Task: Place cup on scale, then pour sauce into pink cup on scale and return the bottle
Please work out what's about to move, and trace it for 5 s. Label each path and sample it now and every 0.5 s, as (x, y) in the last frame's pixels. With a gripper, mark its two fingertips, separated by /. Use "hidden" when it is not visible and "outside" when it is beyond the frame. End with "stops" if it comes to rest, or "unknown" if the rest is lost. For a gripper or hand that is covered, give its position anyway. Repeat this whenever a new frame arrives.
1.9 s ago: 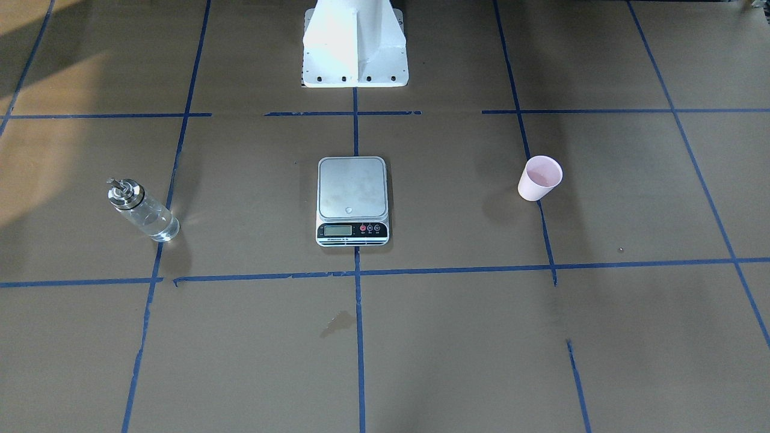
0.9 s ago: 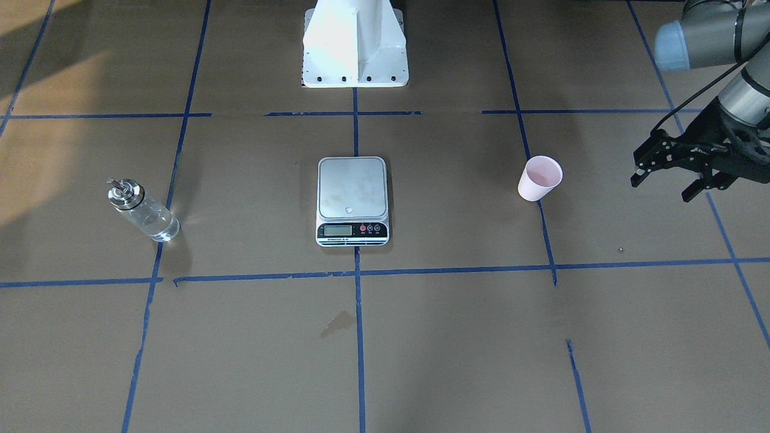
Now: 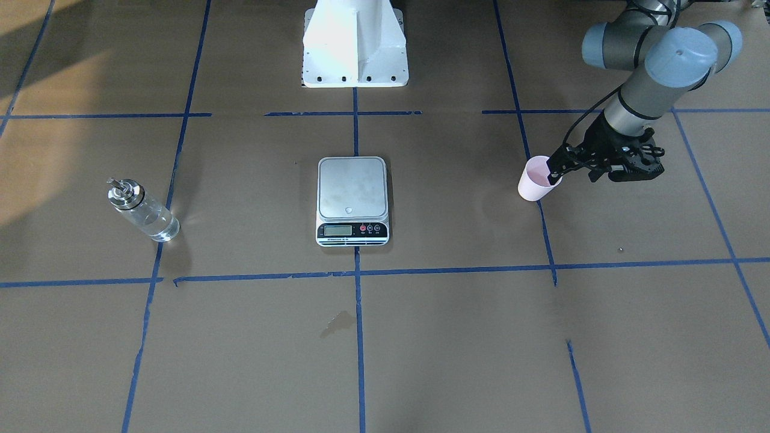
pink cup: (539, 178) (539, 177) (538, 175) (539, 173) (462, 170) (370, 168) (356, 170) stops
robot's left gripper: (588, 180)/(550, 182) (574, 173)/(537, 175) (561, 173)/(538, 175) (553, 172)/(552, 172) (505, 161)/(504, 162) (381, 157)/(379, 157) (359, 164)/(358, 164) (367, 165)/(365, 166) (378, 149)/(353, 158) (421, 136)/(377, 144) (545, 159)/(489, 158)
robot's right gripper: outside outside outside outside outside outside outside outside outside outside (118, 117)/(69, 114)

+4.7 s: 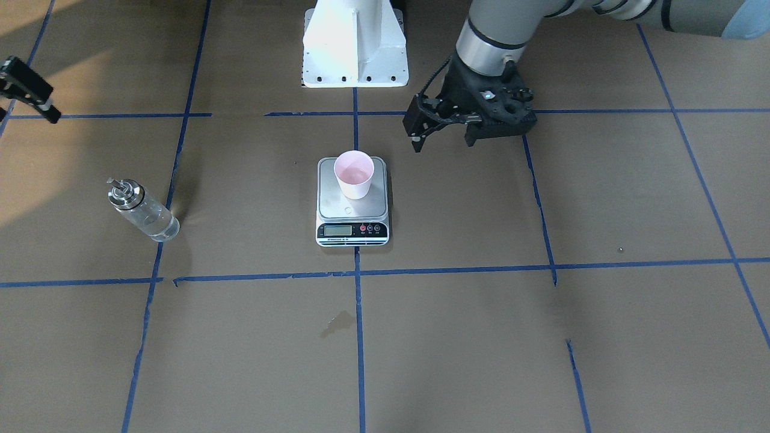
clear glass bottle with metal spout: (144, 212) (144, 212) (144, 212) (144, 212) (144, 212) (144, 212) (144, 212) (144, 210) (159, 205) (204, 193) (227, 183)
robot's left gripper: (466, 143)/(417, 147) (633, 175)/(571, 169) outside/(724, 183) outside/(759, 193) outside/(762, 193) outside/(762, 194) outside/(761, 196) outside/(761, 197) outside/(763, 196) outside outside
robot's right gripper: (57, 120)/(6, 119) (151, 124)/(103, 121) (182, 144)/(133, 142) (174, 184)/(126, 181) (172, 206)/(124, 201) (177, 217)/(129, 212) (169, 222)/(120, 216) (162, 230)/(126, 225) (176, 218)/(136, 218) (230, 207)/(188, 210) (254, 198)/(215, 200)

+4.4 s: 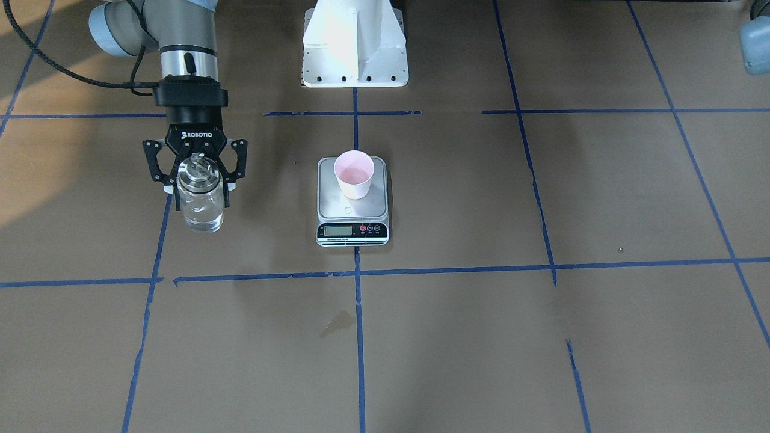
clear glass bottle with metal spout: (201, 195) (224, 185) (247, 174) (249, 171) (252, 168) (254, 164) (254, 160) (255, 156) (259, 165) (265, 171) (271, 167)
robot's right gripper: (224, 208)/(182, 211) (251, 200)/(212, 202) (267, 188)/(235, 185) (274, 188)/(251, 182) (269, 187)/(258, 175) (262, 181)/(262, 166) (261, 179)/(266, 161) (262, 175)/(270, 156) (270, 183)/(266, 167) (282, 185)/(264, 175) (289, 178)/(259, 175)

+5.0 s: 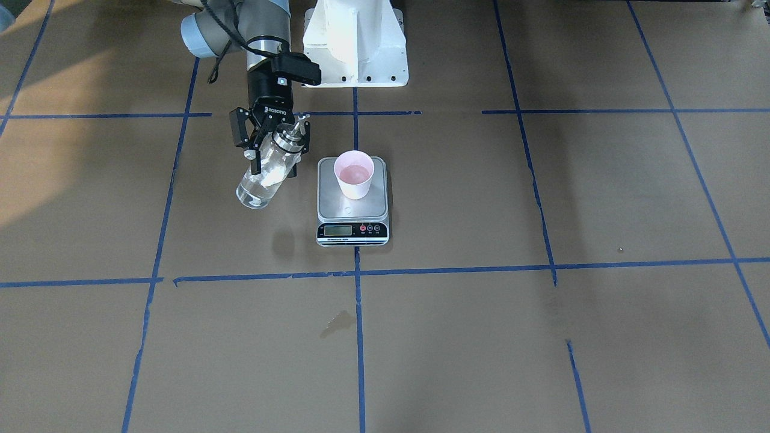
clear glass bottle with metal spout: (271, 167) (223, 178) (175, 188) (156, 195) (149, 199) stops
robot's right gripper: (289, 178)/(259, 175) (242, 192)/(205, 195) (191, 198)/(154, 203) (173, 205)/(138, 212) (169, 206)/(135, 213) (167, 206)/(132, 213) (166, 207)/(131, 213) (166, 205)/(127, 212) (169, 201)/(121, 210) (169, 196)/(122, 206) (162, 178)/(117, 190)

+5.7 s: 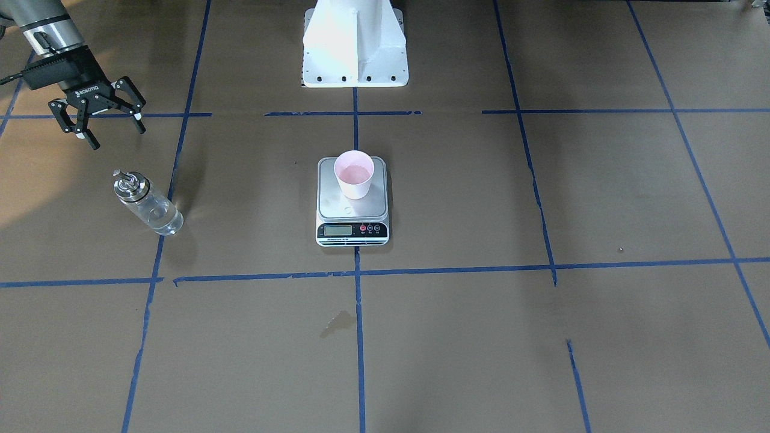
robot's right gripper: (143, 133)/(100, 148) (131, 111)/(87, 124) (81, 105)/(36, 117) outside outside outside outside outside outside outside outside

